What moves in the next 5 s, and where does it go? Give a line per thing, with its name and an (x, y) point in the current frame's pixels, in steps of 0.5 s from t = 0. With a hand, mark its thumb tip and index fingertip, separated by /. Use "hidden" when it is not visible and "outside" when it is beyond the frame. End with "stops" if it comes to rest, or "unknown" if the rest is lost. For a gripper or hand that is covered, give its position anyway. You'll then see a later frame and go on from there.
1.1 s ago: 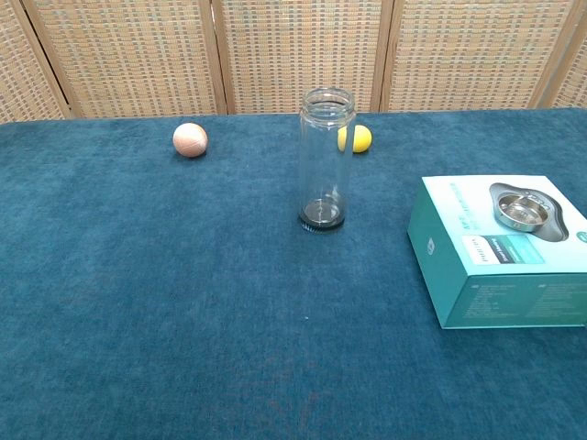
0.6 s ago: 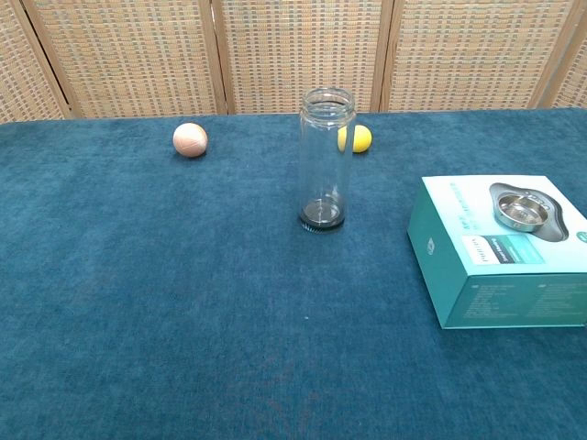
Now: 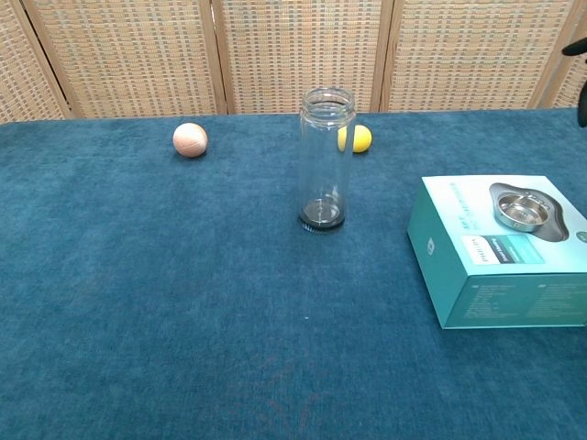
metal tea strainer: (521, 212) (521, 212) (521, 212) (521, 212) (524, 214) (523, 169) (512, 47) (371, 8) (325, 75) (331, 90) (330, 98)
right robot hand: (585, 148)/(582, 125) (537, 176)/(526, 160) (519, 199)/(509, 186) (527, 205)/(516, 193) (525, 210)/(521, 199) (520, 156)/(526, 147) (511, 27)/(519, 16) outside (320, 60)/(324, 51) (329, 77)/(328, 65) (338, 81)/(325, 38)

